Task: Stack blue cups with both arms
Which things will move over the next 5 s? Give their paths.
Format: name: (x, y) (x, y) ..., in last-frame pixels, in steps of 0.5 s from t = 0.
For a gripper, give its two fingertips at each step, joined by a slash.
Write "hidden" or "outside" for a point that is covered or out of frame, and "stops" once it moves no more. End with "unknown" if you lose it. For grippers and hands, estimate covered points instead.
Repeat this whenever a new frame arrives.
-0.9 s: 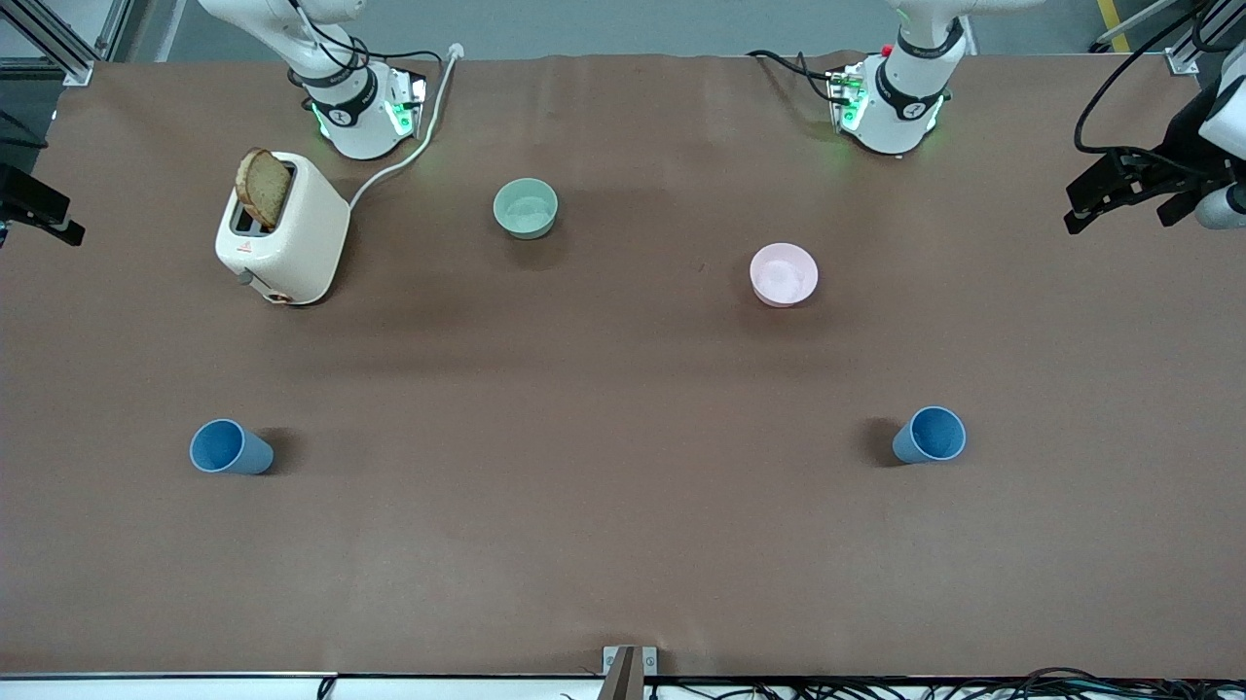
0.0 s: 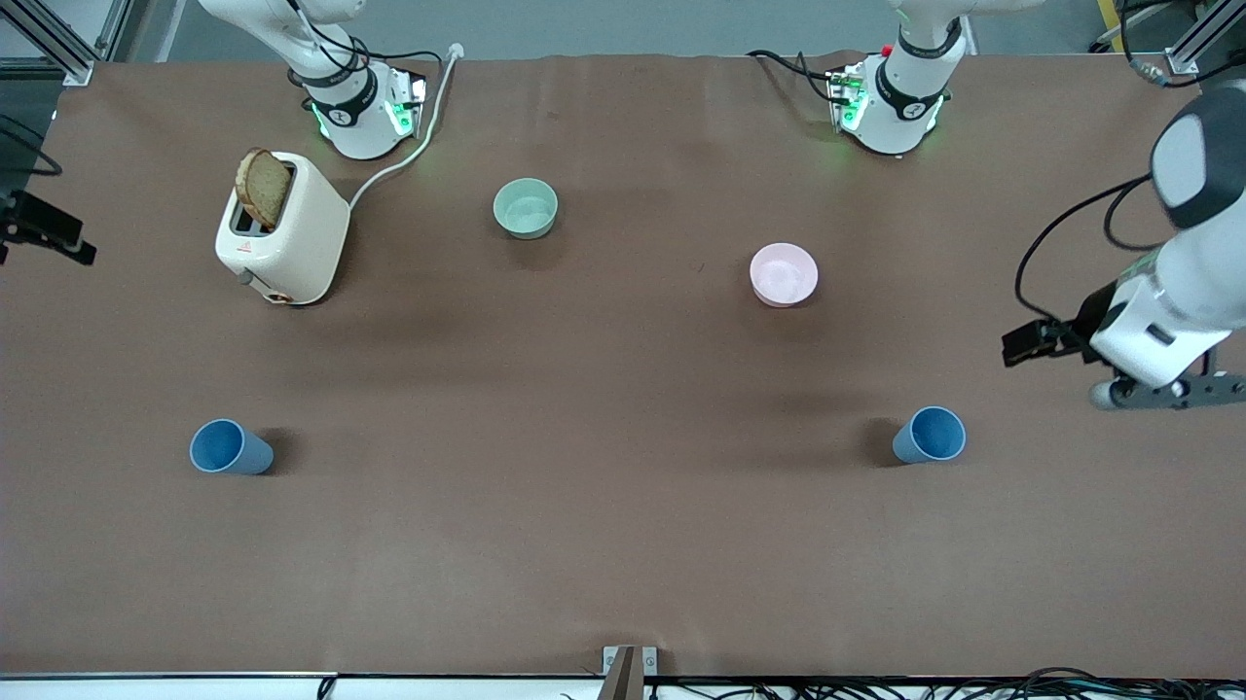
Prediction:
blue cup: (232, 447) (232, 447) (232, 447) (236, 450) (239, 452) (193, 417) (155, 330) (129, 295) (155, 281) (225, 281) (346, 298)
blue cup: (931, 436) (931, 436) (931, 436) (935, 438) (936, 440) (831, 401) (686, 354) (659, 354) (646, 354) stops
robot's left gripper: (1011, 358)/(1083, 355) (994, 391)/(1055, 384) (953, 415)/(1001, 402) (944, 437)/(976, 426) (958, 437)/(961, 436) (840, 391)/(843, 390) (690, 347)/(693, 345) (658, 354)/(666, 350) (743, 378)/(791, 348) (957, 338)/(1027, 308) (1064, 267)/(1155, 255)
robot's right gripper: (8, 257)/(90, 257) (69, 372)/(140, 375) (156, 435)/(207, 435) (191, 448)/(223, 449) (210, 454)/(212, 454) (162, 421)/(165, 421) (108, 322)/(111, 322) (79, 281)/(83, 281) (77, 278)/(81, 278) (116, 278)/(120, 278) (311, 296)/(315, 297)

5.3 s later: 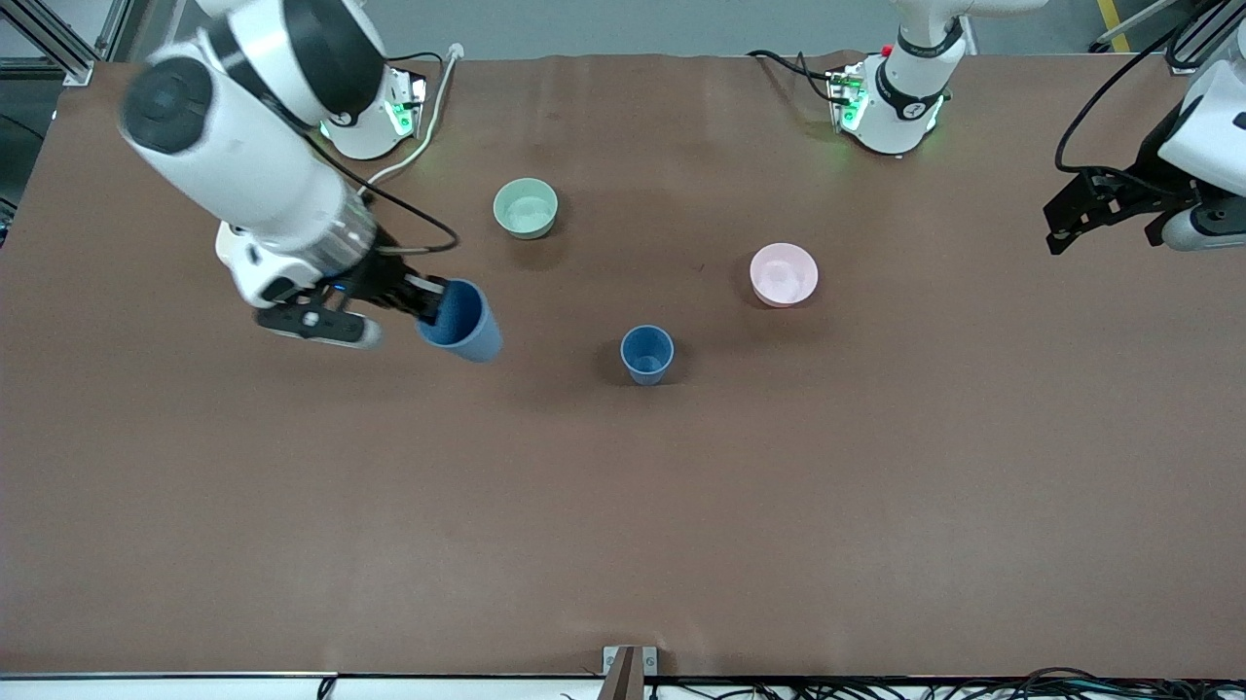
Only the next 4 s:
blue cup: (460, 321) (591, 330) (629, 327) (643, 332) (646, 343) stops
robot's right gripper: (429, 317)/(432, 318) (569, 328)/(572, 329) (613, 330)/(616, 330) (617, 324)/(620, 325) (613, 340)/(618, 341) (571, 355)/(614, 359) (318, 339)/(378, 351) (100, 283)/(170, 292) (13, 246)/(98, 253)

